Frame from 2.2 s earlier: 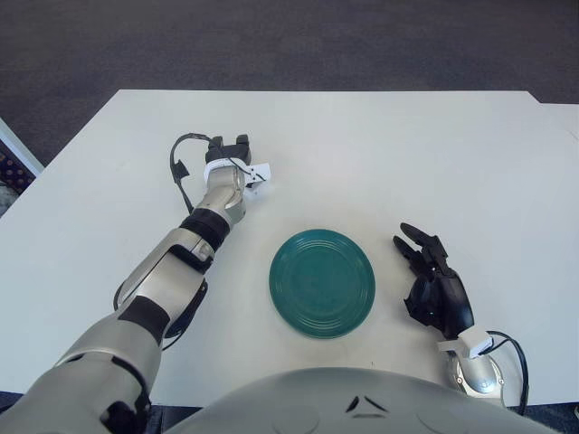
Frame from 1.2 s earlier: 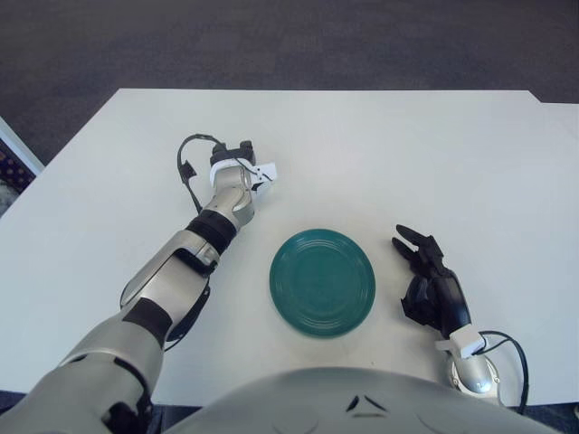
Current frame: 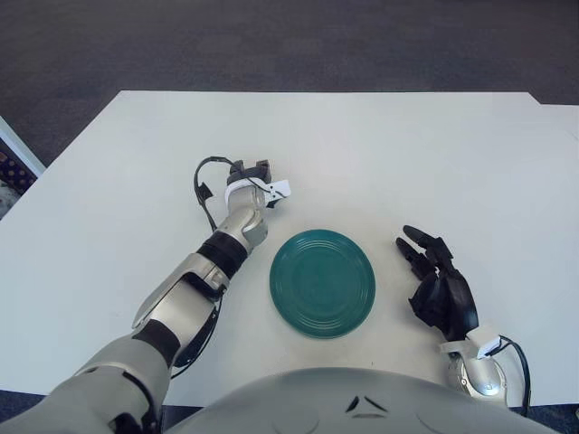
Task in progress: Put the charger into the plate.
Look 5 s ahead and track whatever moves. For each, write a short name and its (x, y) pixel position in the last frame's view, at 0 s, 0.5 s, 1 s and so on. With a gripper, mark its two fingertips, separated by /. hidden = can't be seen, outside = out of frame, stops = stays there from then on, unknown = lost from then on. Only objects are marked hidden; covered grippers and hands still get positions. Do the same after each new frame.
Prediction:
left gripper: (273, 193)/(265, 172) (271, 188)/(263, 166) (269, 184)/(261, 161) (276, 179)/(266, 162) (280, 178)/(277, 166) (280, 178)/(280, 169) (280, 178)/(282, 169) (276, 176)/(282, 165) (274, 168)/(281, 155) (277, 161)/(287, 149) (278, 157)/(290, 145)
right gripper: (410, 300)/(404, 228) (410, 299)/(405, 226) (410, 298)/(407, 224) (409, 297)/(406, 223) (409, 291)/(409, 219) (410, 289)/(410, 216) (409, 290)/(408, 216) (409, 289)/(409, 214) (407, 292)/(406, 218) (405, 297)/(404, 222) (403, 294)/(401, 221)

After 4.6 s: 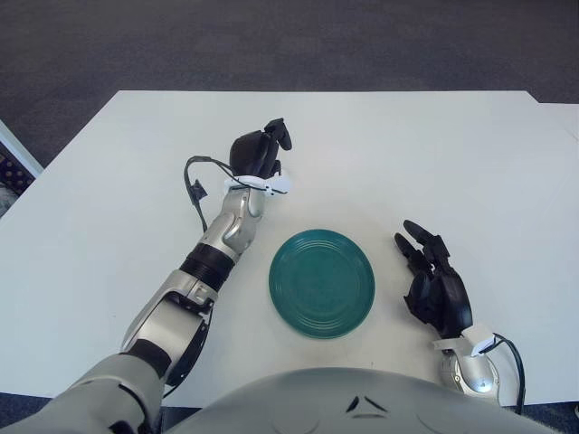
left gripper: (278, 161)/(289, 148) (279, 156)/(290, 145) (278, 156)/(290, 145) (278, 156)/(289, 145) (280, 144)/(284, 133) (280, 136)/(277, 116) (261, 145)/(253, 123) (240, 158)/(229, 137) (225, 174)/(219, 152) (220, 186)/(218, 164) (224, 192)/(220, 172)
right gripper: (405, 297)/(404, 222) (403, 293)/(401, 221) (403, 293)/(400, 222) (403, 294)/(399, 223) (403, 296)/(398, 223) (402, 293)/(397, 222) (402, 288)/(396, 216) (401, 283)/(396, 210) (401, 282)/(396, 207) (402, 283)/(398, 207) (402, 286)/(400, 210)

